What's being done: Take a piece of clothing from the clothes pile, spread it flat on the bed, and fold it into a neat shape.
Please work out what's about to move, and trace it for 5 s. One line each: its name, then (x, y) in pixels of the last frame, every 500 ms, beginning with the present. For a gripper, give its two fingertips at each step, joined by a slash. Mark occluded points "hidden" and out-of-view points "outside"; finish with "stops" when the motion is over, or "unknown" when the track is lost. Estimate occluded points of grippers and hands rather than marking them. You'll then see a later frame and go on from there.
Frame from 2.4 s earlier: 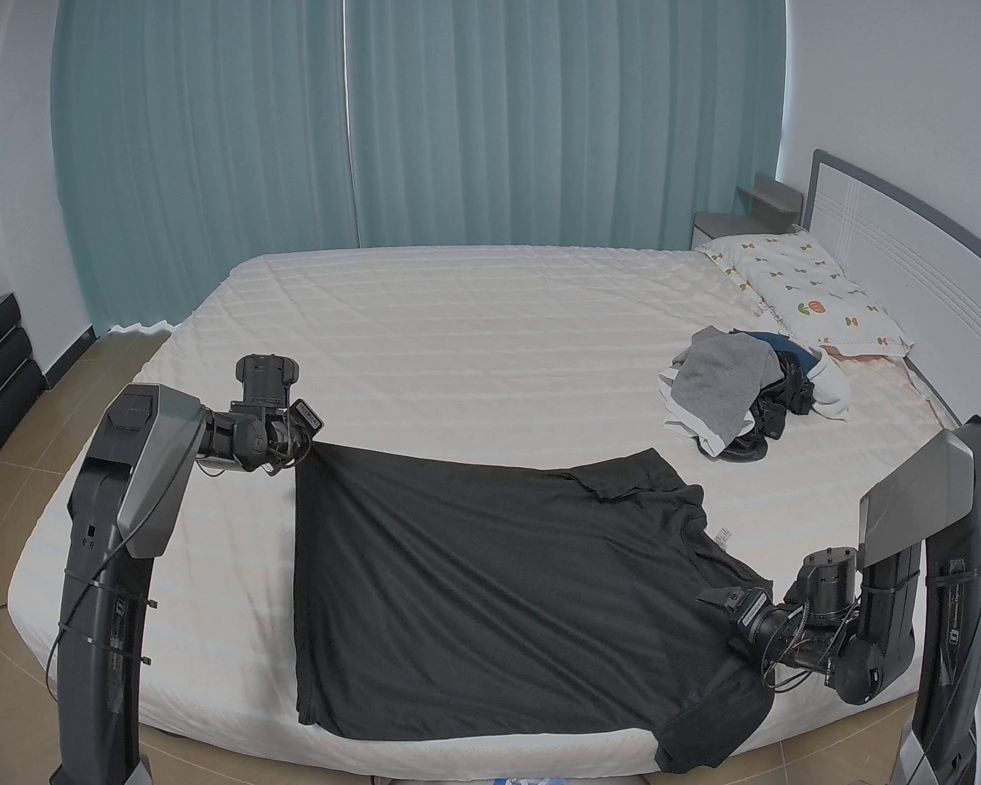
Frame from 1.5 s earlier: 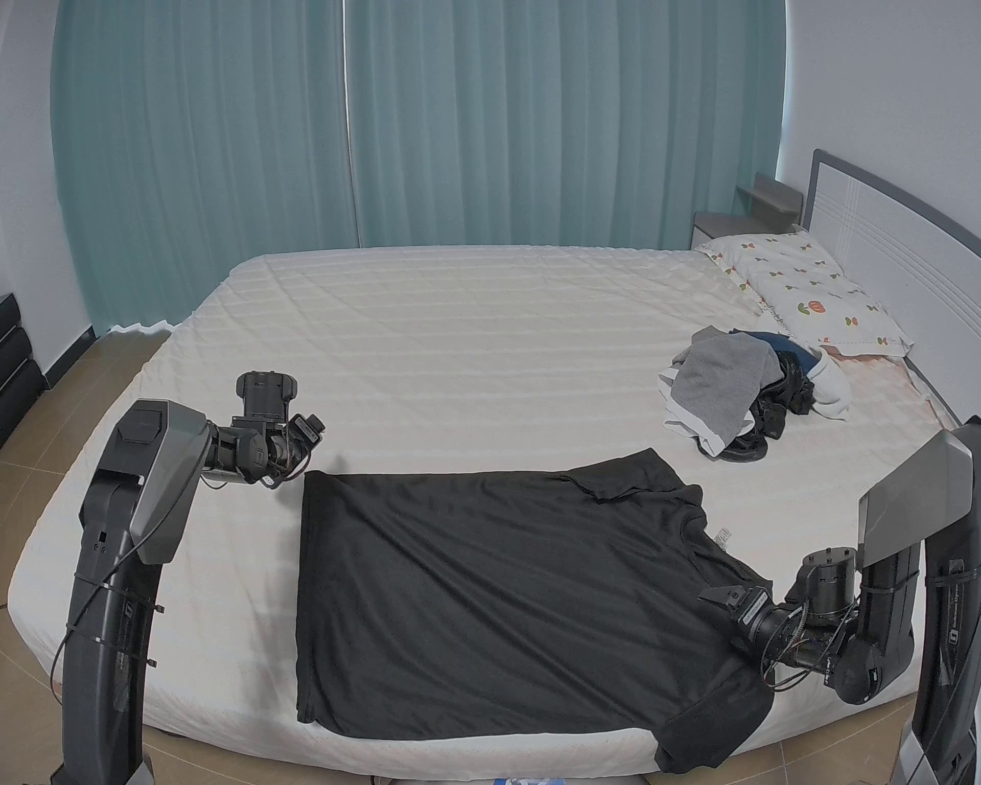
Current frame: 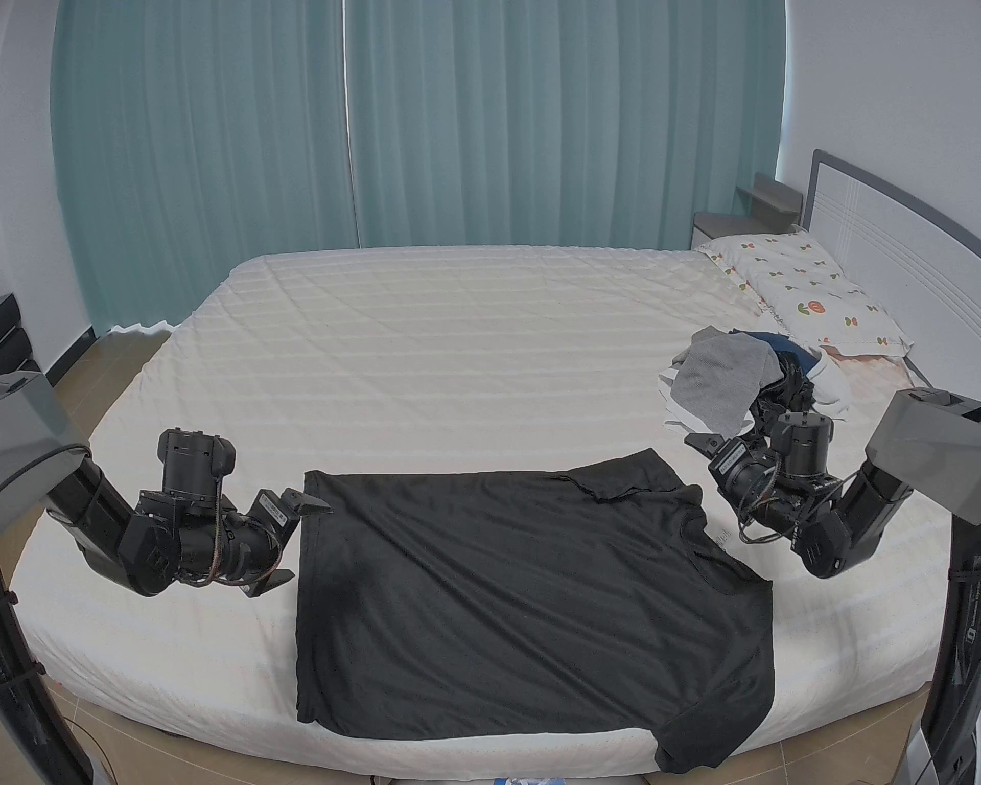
robot's left gripper: (295, 570)/(330, 508) (317, 579)/(349, 516) (316, 589)/(349, 527) (316, 591)/(349, 530) (315, 591)/(348, 531) (315, 591)/(348, 531) (314, 592)/(347, 531) (316, 597)/(349, 537) stops
robot's right gripper: (689, 433)/(719, 482) (646, 429)/(677, 477) (669, 436)/(704, 475) (671, 467)/(701, 496) (712, 509)/(714, 511) (717, 490)/(754, 513) (662, 447)/(699, 489) (646, 472)/(680, 517) (652, 484)/(667, 504) (660, 435)/(662, 438) (629, 381)/(663, 413)

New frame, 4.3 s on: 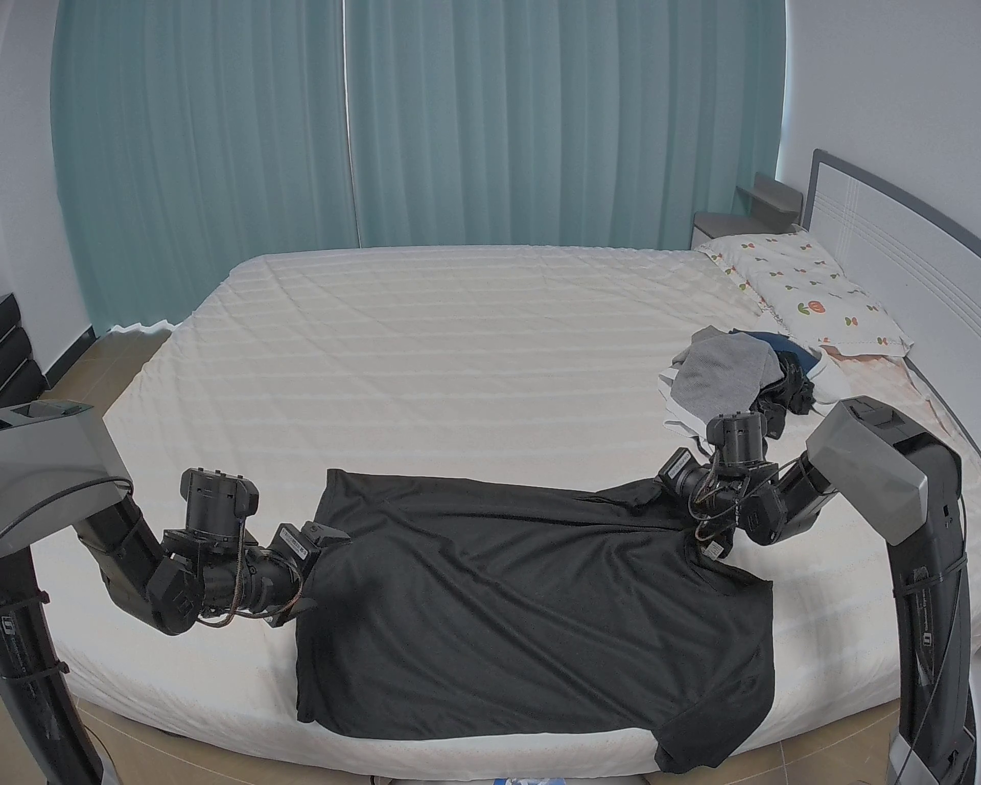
black T-shirt: (533, 613) (537, 604) (537, 605) (537, 606) (537, 606) (537, 606) (537, 606) (537, 606) (537, 605) (537, 604) (539, 590)
robot's left gripper: (315, 599)/(348, 539) (314, 600)/(347, 540) (314, 601)/(347, 541) (314, 598)/(346, 538) (298, 537)/(329, 478) (309, 491)/(344, 442) (315, 488)/(354, 448) (322, 494)/(361, 455) (319, 495)/(358, 456) (337, 481)/(339, 478) (326, 464)/(328, 462)
robot's right gripper: (660, 470)/(661, 472) (651, 384)/(659, 393) (622, 404)/(660, 436) (638, 437)/(677, 470) (680, 436)/(718, 468) (676, 452)/(714, 481) (672, 460)/(711, 488) (672, 459)/(710, 487) (664, 452)/(703, 480) (678, 459)/(680, 461) (699, 397)/(701, 399)

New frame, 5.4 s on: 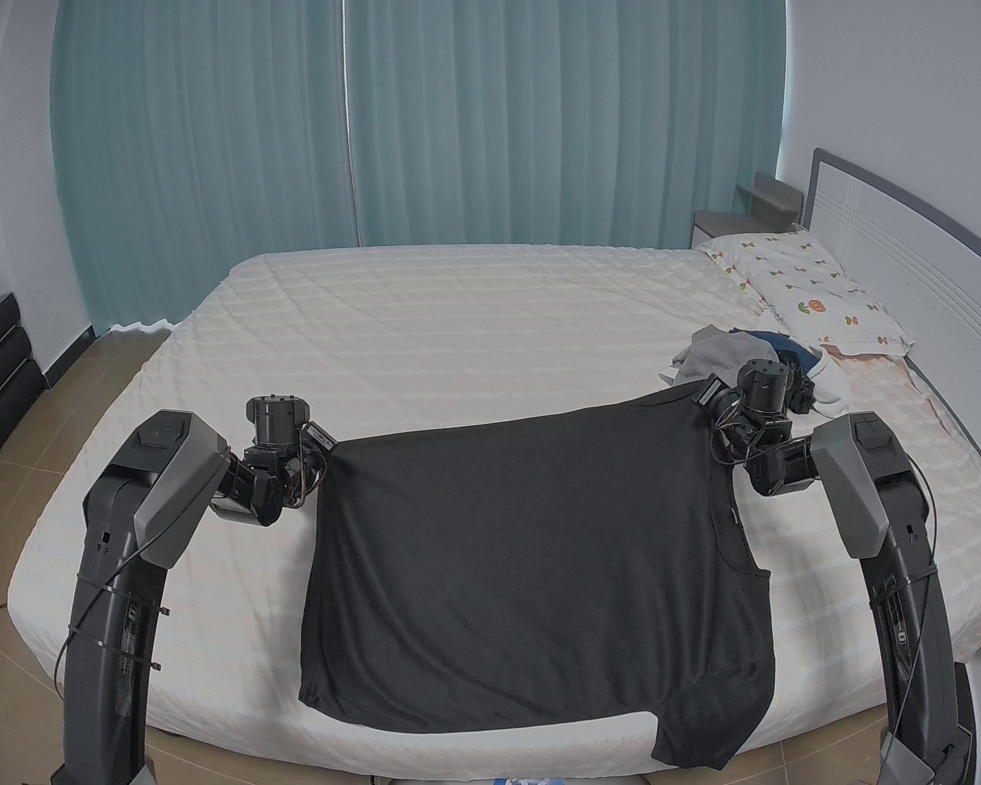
black T-shirt: (543, 575) (540, 586) (540, 590) (540, 590) (538, 582) (524, 574) (508, 566) (497, 560) stops
robot's left gripper: (316, 449)/(318, 447) (321, 451)/(326, 443) (302, 476)/(336, 431) (292, 509)/(331, 460) (293, 586)/(336, 533) (298, 602)/(341, 548) (306, 603)/(351, 549) (286, 615)/(340, 575) (241, 646)/(303, 620) (250, 664)/(304, 644) (257, 674)/(261, 672)
robot's right gripper: (712, 384)/(714, 386) (697, 415)/(709, 423) (686, 430)/(725, 457) (708, 475)/(750, 504) (742, 526)/(784, 557) (765, 528)/(809, 554) (763, 528)/(807, 554) (758, 534)/(802, 560) (756, 539)/(800, 565) (751, 544)/(796, 568) (743, 571)/(789, 593)

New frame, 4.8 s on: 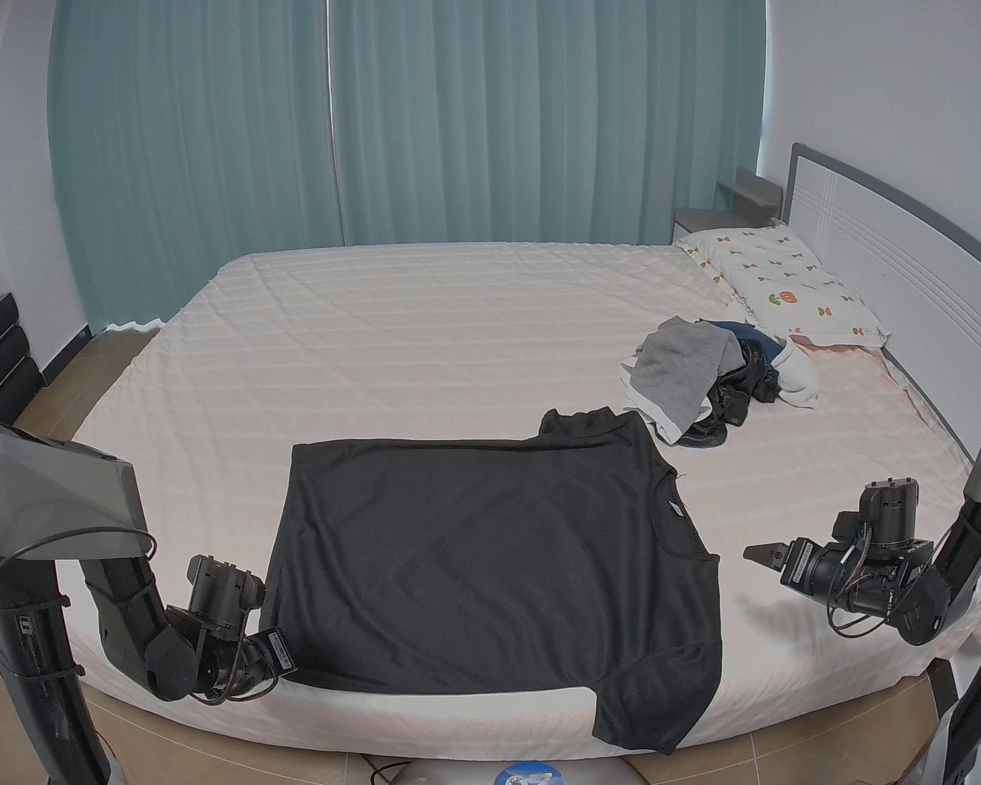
robot's left gripper: (270, 660)/(274, 658) (247, 679)/(251, 678) (247, 678)/(252, 677) (247, 677)/(251, 676) (244, 684)/(249, 683) (217, 695)/(278, 678) (220, 673)/(272, 648) (226, 679)/(279, 668) (236, 676)/(293, 668) (245, 681)/(303, 675) (264, 680)/(281, 677)
robot's right gripper: (749, 549)/(794, 573) (718, 609)/(768, 626) (692, 617)/(743, 632) (709, 630)/(716, 632) (734, 660)/(737, 661) (712, 651)/(761, 658) (725, 622)/(774, 639) (727, 616)/(775, 634) stops

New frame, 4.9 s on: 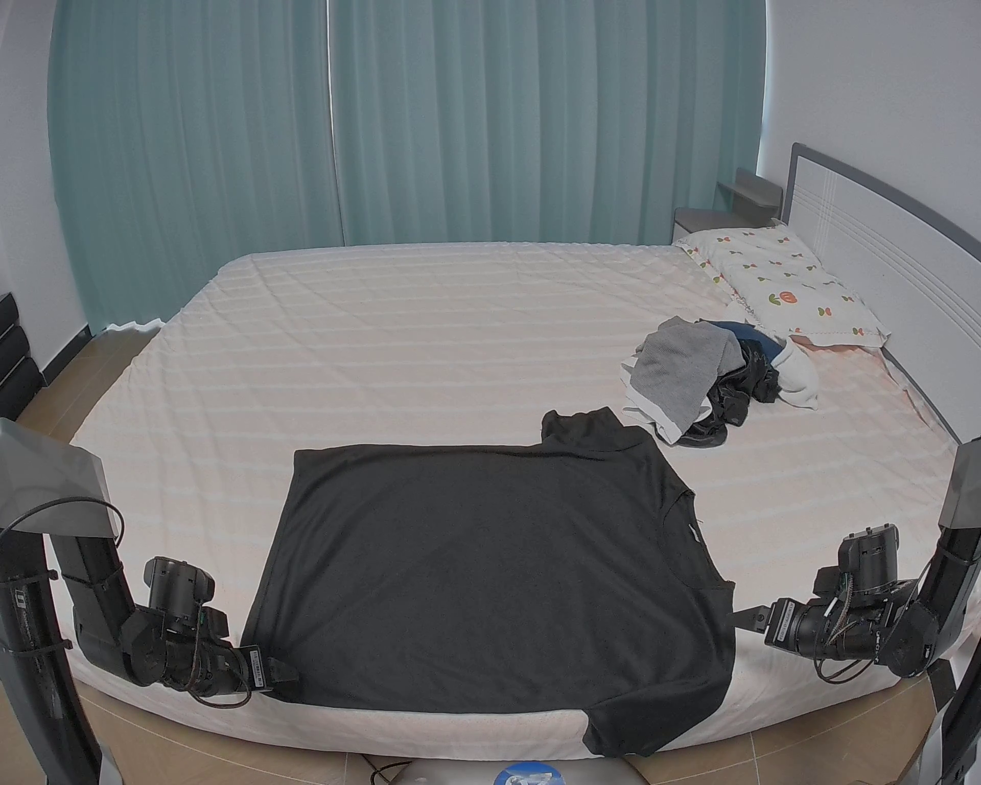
black T-shirt: (495, 578) (497, 577) (498, 577) (500, 572) (500, 560) (500, 557) (500, 557) (500, 557) (502, 559) (504, 561) (504, 567)
robot's left gripper: (254, 680)/(295, 675) (261, 661)/(265, 660) (262, 640)/(266, 637) (256, 630)/(259, 627) (258, 634)/(261, 632) (259, 640)/(262, 637) (259, 641)/(262, 638) (258, 641)/(261, 638) (258, 641)/(262, 638) (256, 643)/(259, 640) (241, 653)/(245, 651)
robot's right gripper: (730, 615)/(778, 633) (724, 623)/(773, 640) (708, 620)/(757, 637) (723, 605)/(725, 606) (720, 541)/(722, 543) (698, 543)/(743, 565) (688, 607)/(734, 620) (668, 626)/(715, 635) (694, 625)/(701, 627) (724, 632)/(726, 632) (739, 650)/(741, 651)

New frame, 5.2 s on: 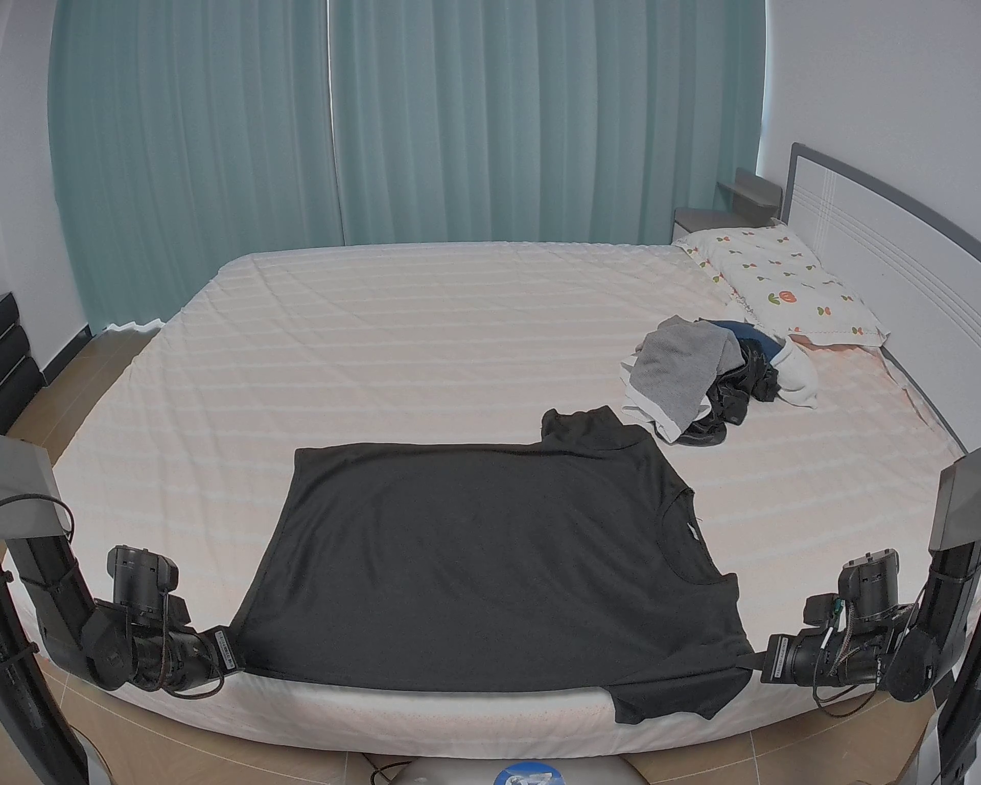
black T-shirt: (503, 570) (500, 578) (503, 601) (501, 616) (500, 630) (500, 607) (500, 584) stops
robot's left gripper: (237, 661)/(241, 660) (231, 676)/(235, 675) (227, 700)/(232, 700) (221, 730)/(226, 731) (213, 741)/(218, 743) (216, 667)/(220, 666) (216, 627)/(220, 625) (231, 617)/(234, 615) (246, 605)/(249, 602) (253, 600)/(256, 597) (235, 617)/(277, 571)
robot's right gripper: (743, 656)/(745, 657) (745, 663)/(748, 663) (756, 696)/(758, 696) (764, 713)/(767, 712) (770, 719)/(773, 718) (764, 665)/(767, 665) (760, 620)/(763, 620) (747, 606)/(750, 606) (736, 591)/(738, 592) (724, 584)/(726, 585) (693, 564)/(735, 581)

